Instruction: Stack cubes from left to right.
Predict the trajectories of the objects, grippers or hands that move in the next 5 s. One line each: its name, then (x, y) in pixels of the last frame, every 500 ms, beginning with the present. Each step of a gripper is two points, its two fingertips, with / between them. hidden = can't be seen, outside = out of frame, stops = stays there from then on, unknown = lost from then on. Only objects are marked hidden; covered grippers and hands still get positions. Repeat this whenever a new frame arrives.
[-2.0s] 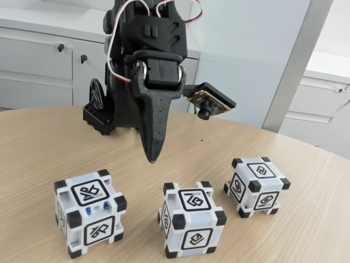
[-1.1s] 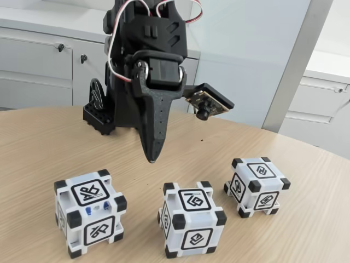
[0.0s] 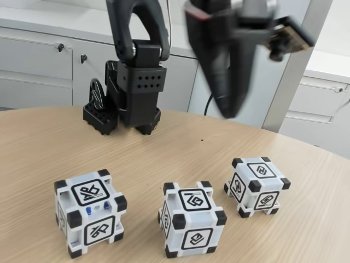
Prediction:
white cube with S-shaped symbols: (257, 186) (257, 186) (257, 186) (257, 186) (257, 186) (257, 186) (257, 186) (257, 186) (256, 187) (253, 188) (249, 189)
gripper: (232, 118)/(233, 118) (292, 80)/outside (271, 133)/(324, 131) (242, 150)/(291, 157) (223, 134)/(269, 147) (233, 142)/(280, 152) (221, 152)/(265, 164) (228, 171)/(276, 182) (228, 174)/(271, 181) (227, 175)/(259, 180) (227, 174)/(259, 183)

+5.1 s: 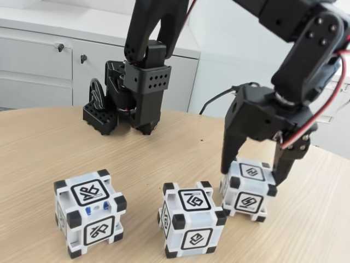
white cube with S-shaped symbols: (248, 190) (298, 149) (259, 167) (204, 136) (144, 107) (111, 145) (104, 148) (98, 151) (94, 153) (94, 153) (92, 158)
gripper: (229, 172)/(262, 183) (270, 138)/(314, 145) (240, 150)/(290, 167) (194, 121)/(247, 131) (116, 107)/(142, 116) (113, 136)/(138, 160) (99, 135)/(117, 159) (100, 138)/(121, 162) (93, 136)/(109, 162) stops

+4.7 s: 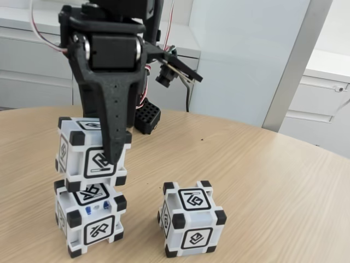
white cube with S-shaped symbols: (93, 153) (91, 161) (91, 169) (92, 173) stops
white cube with layered diamond symbols: (191, 219) (191, 219) (191, 219) (191, 219) (191, 219) (191, 219) (191, 219) (192, 219) (193, 221) (193, 218) (185, 172)
white cube with blue marks: (90, 212) (89, 218) stops
gripper: (94, 136)/(108, 162) (91, 142)/(102, 169) (89, 145)/(101, 173) (89, 142)/(108, 184) (113, 111)/(157, 124) (191, 120)/(245, 135) (182, 184)/(212, 232) (187, 193)/(216, 239) (181, 204)/(204, 251) (181, 204)/(197, 239) (170, 174)/(183, 204)

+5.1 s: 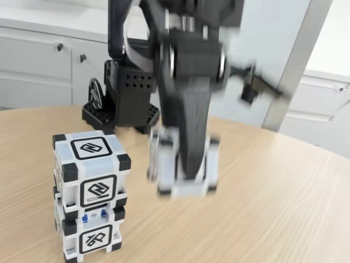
white cube with layered diamond symbols: (183, 161) (211, 37) (147, 69) (93, 78) (70, 81) (78, 98) (84, 104) (84, 105) (79, 109) (80, 112) (80, 117)
gripper: (174, 156)/(188, 180) (191, 59)/(214, 40) (139, 85)/(143, 93) (81, 90)/(63, 103) (81, 90)/(67, 104) (85, 99)/(76, 118) (87, 103)/(82, 125) (87, 103)/(84, 125) (80, 109)/(73, 130) (82, 111)/(77, 133) (83, 113)/(78, 137)

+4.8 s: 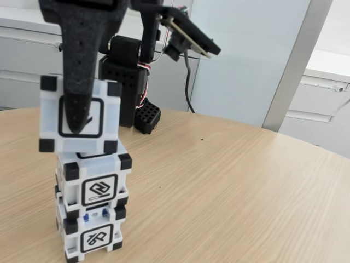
white cube with layered diamond symbols: (80, 114) (80, 121) (79, 127) stops
gripper: (83, 113)/(78, 137) (84, 113)/(78, 142) (84, 112)/(76, 145) (87, 103)/(79, 139) (86, 98)/(76, 130) (101, 11)/outside outside outside (225, 48)/(225, 48) (198, 156)/(198, 156) (152, 165)/(153, 165)

